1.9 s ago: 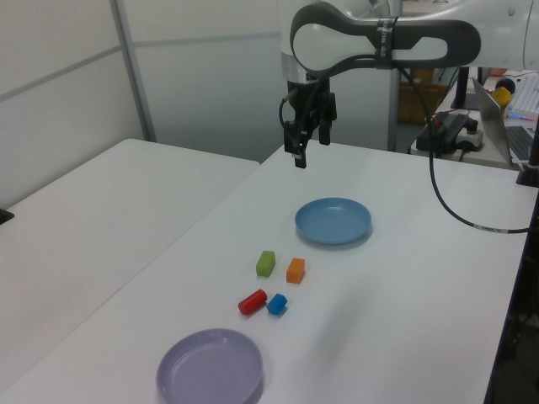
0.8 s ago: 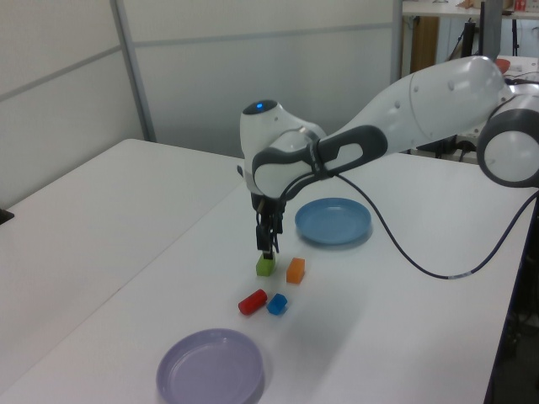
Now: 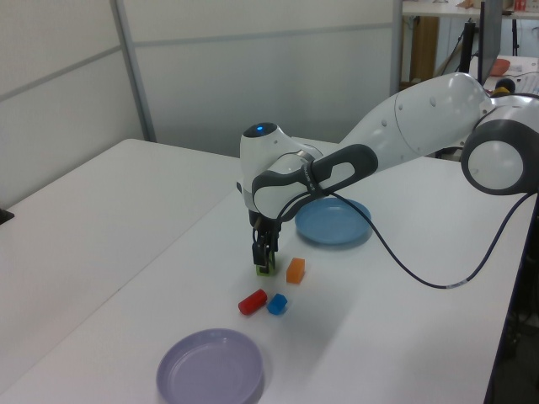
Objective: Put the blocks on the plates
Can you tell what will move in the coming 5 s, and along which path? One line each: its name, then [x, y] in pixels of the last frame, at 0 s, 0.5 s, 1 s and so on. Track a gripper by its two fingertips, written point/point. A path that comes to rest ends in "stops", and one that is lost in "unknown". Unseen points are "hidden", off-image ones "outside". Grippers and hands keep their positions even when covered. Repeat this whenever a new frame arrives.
green block: [265, 263] [266, 247] [315, 199] [316, 208] [316, 217] stops
orange block: [296, 270] [296, 270] [296, 270] [296, 270] [296, 270] [296, 270] [296, 270] [296, 270] [296, 268] [320, 225] [342, 224]
gripper: [274, 251]/[265, 271] [276, 239]/[267, 255] [324, 193]/[315, 205] [324, 204]/[315, 216] [324, 197]/[312, 215] [320, 224]/[312, 241] [299, 256]/[292, 275] [302, 260]/[296, 276] [301, 264]/[297, 276] [322, 217]/[316, 227] [352, 219]/[346, 228]

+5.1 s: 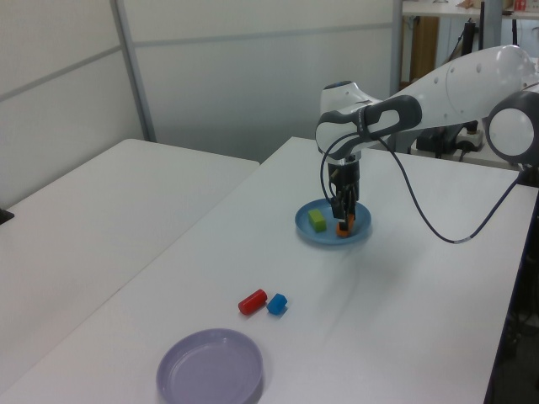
red cylinder block: [253, 302] [253, 302] [253, 302] [253, 302] [253, 302] [254, 303] [256, 304] [259, 305] [262, 303] [253, 299] [219, 318]
gripper: [352, 220]/[345, 229] [348, 214]/[337, 229] [298, 239]/[278, 255] [267, 266]/[238, 282] [258, 284]/[230, 304] [267, 279]/[240, 301] [268, 284]/[241, 306] [263, 294]/[239, 318] [269, 298]/[258, 319] [263, 296]/[253, 315] [226, 310]/[214, 330]

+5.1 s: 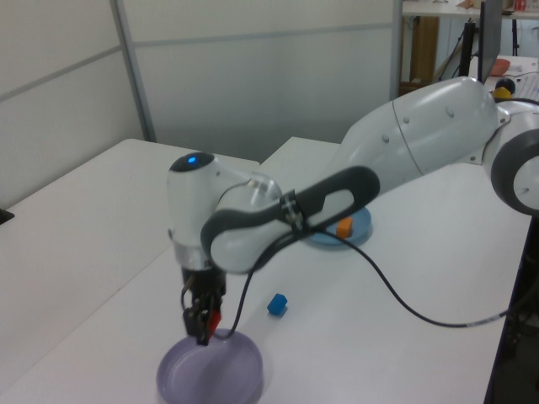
red cylinder block: [211, 324] [200, 347] [207, 356] [200, 354] stops
blue hexagonal block: [277, 304] [277, 304] [277, 304] [277, 304] [277, 304] [278, 305] [269, 298] [238, 336] [217, 364] [216, 372] [216, 372]
gripper: [216, 320]/[204, 342] [204, 340]/[190, 364] [212, 340]/[193, 374] [237, 295]/[216, 325] [270, 287]/[255, 316] [282, 299]/[272, 319] [273, 297]/[266, 309] [241, 330]/[234, 344] [219, 359]/[211, 375] [216, 335]/[192, 366] [260, 254]/[236, 283]

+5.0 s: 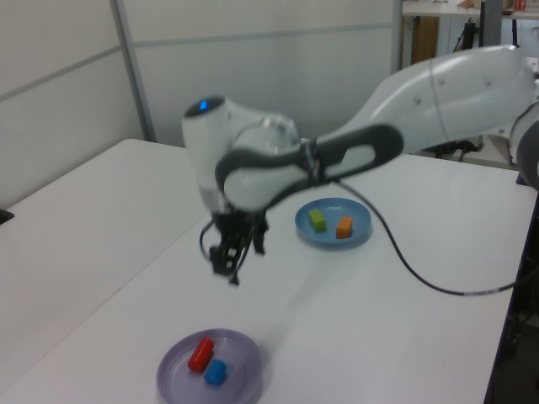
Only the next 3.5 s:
gripper: [260, 254]/[236, 283] [301, 181]/[275, 206] [304, 176]/[281, 199] [314, 164]/[289, 186] stops

